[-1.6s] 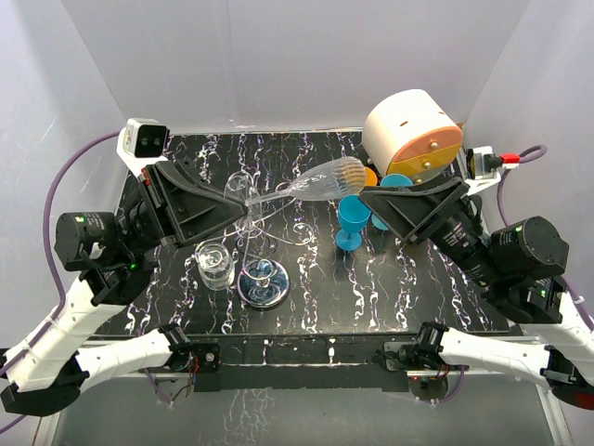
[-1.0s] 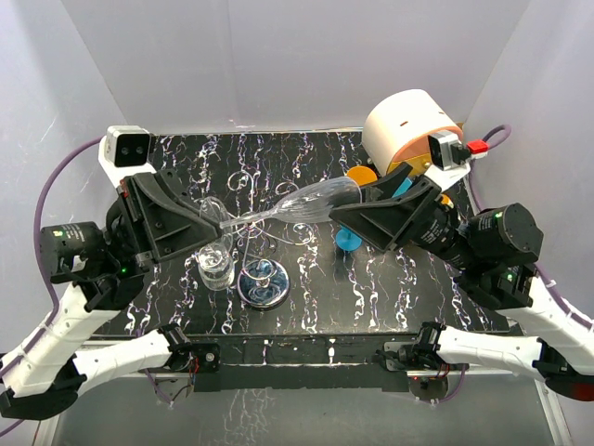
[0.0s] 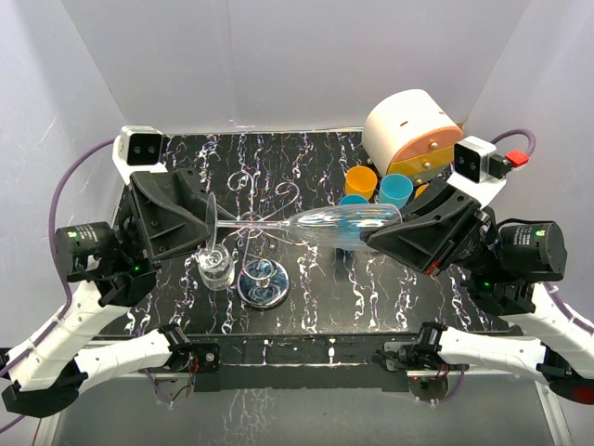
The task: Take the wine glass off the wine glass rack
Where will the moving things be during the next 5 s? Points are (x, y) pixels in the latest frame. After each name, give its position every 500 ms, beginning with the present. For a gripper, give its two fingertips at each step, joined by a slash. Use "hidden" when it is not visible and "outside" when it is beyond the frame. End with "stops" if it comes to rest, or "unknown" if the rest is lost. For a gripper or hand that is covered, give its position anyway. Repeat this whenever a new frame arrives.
clear champagne flute: (317, 226) (330, 162) (331, 120) (322, 137) (311, 178) (318, 184) (325, 180) stops
robot's left gripper: (237, 220)/(217, 223) (232, 207)/(187, 223) (224, 194)/(206, 201) (227, 192)/(221, 194) (225, 191)/(220, 192) (222, 193)/(217, 194) (220, 194)/(215, 195) (220, 194)/(214, 195) (205, 199)/(197, 201) (201, 192)/(205, 188) (188, 197)/(196, 186)
robot's right gripper: (361, 233)/(359, 231) (383, 177)/(382, 177) (331, 128)/(333, 129) (316, 132)/(318, 132) (308, 179)/(310, 178) (311, 184)/(313, 183) (316, 181)/(319, 181) (309, 173)/(327, 170) (330, 178)/(364, 170) (304, 194)/(321, 185) (214, 262)/(242, 235)

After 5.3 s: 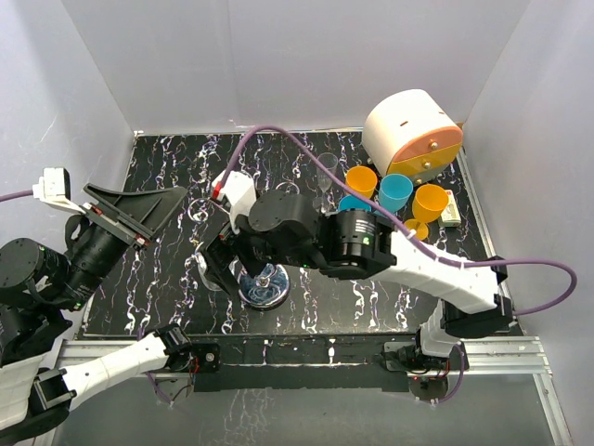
clear ribbed wine glass: (215, 266) (215, 266) (215, 266) (215, 266) (215, 266) (215, 266) (213, 269) (212, 270) (206, 269) (200, 264) (199, 257)
robot's left gripper: (181, 198)/(187, 187) (172, 202)/(177, 188) (167, 204)/(172, 188) (160, 207)/(163, 191) (154, 210)/(154, 194) (156, 211)/(157, 195) (154, 212)/(152, 197) (151, 211)/(146, 198) stops
robot's right gripper: (206, 274)/(235, 238) (208, 280)/(233, 241) (206, 279)/(227, 245) (206, 272)/(224, 244) (204, 272)/(218, 249) (205, 271)/(219, 249) (203, 269)/(218, 248) (199, 269)/(214, 248) (192, 270)/(208, 250) (187, 262)/(205, 244) (187, 256)/(207, 239)

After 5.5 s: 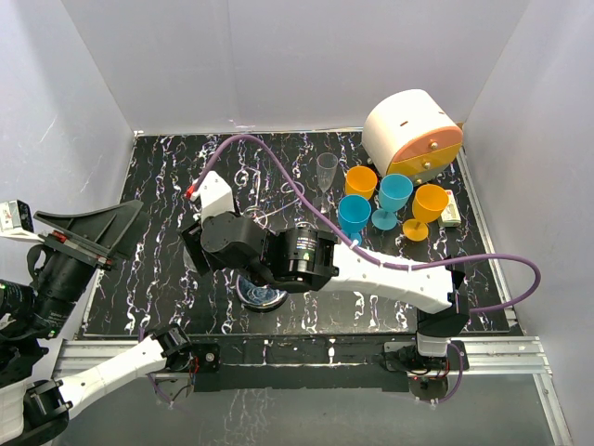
clear ribbed wine glass: (198, 251) hidden (210, 253) (214, 262) (216, 267) (222, 267) (230, 267) (236, 267) (241, 268) (246, 273) (246, 282)
robot's left gripper: (148, 212)/(143, 199) (149, 213)/(144, 200) (151, 214)/(146, 201) (156, 215)/(150, 203) (156, 215)/(150, 203) (157, 215)/(151, 203) (158, 216)/(153, 203) (159, 216)/(154, 203) (160, 216)/(155, 203) (162, 215)/(158, 202) (165, 214)/(162, 200)
robot's right gripper: (191, 245)/(213, 230) (193, 240)/(216, 228) (207, 246)/(230, 233) (204, 259)/(224, 244) (208, 257)/(228, 241) (219, 252)/(241, 242) (227, 252)/(249, 242) (231, 257)/(251, 243) (232, 260)/(250, 244) (238, 268)/(254, 249) (236, 280)/(249, 259)

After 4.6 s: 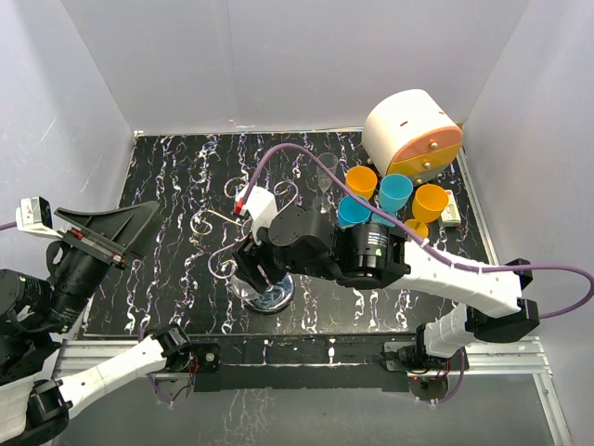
clear ribbed wine glass: (247, 275) (246, 283) (246, 280) (257, 240) (273, 196) (282, 182) (284, 182) (285, 181) (274, 143) (252, 115) (221, 130)
robot's left gripper: (163, 214)/(159, 201) (165, 214)/(162, 200) (173, 210)/(172, 197) (189, 198)/(192, 188) (219, 195)/(225, 190) (267, 195)/(266, 194) (275, 194)/(271, 196) (279, 192)/(278, 193) (284, 161)/(285, 161) (256, 119)/(259, 119) (208, 120)/(210, 119)
robot's right gripper: (237, 270)/(253, 251) (235, 282)/(248, 260) (238, 288)/(249, 265) (254, 227)/(271, 209) (277, 176)/(299, 169) (291, 158)/(311, 154) (294, 162)/(310, 160) (302, 165)/(316, 165) (346, 154)/(367, 159) (341, 161)/(369, 163) (361, 157)/(387, 161)

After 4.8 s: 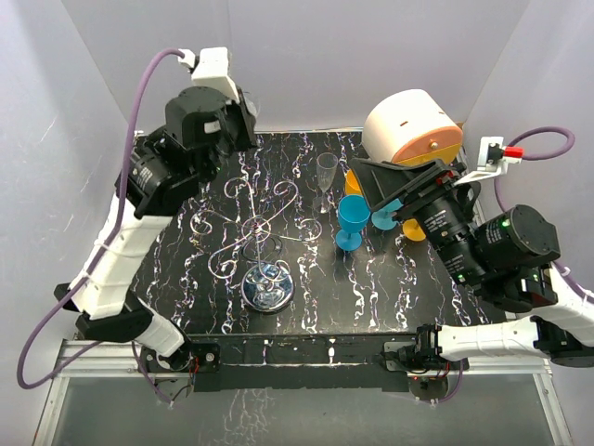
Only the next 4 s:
clear ribbed wine glass: (238, 116) (203, 146) (197, 192) (199, 205) (202, 210) stops
robot's left gripper: (247, 118)/(249, 117) (202, 138)/(204, 137) (204, 189)/(206, 189) (208, 205)/(210, 204) (212, 207)/(214, 207) (205, 210)/(220, 206) (199, 174)/(223, 168) (179, 100)/(212, 98) (140, 131)/(185, 139)
robot's right gripper: (351, 159)/(379, 162) (362, 157)/(388, 162) (358, 160)/(385, 163) (355, 161)/(383, 164) (351, 162)/(379, 165) (317, 170)/(359, 167) (344, 108)/(390, 111) (396, 118)/(437, 127) (418, 129)/(463, 135)

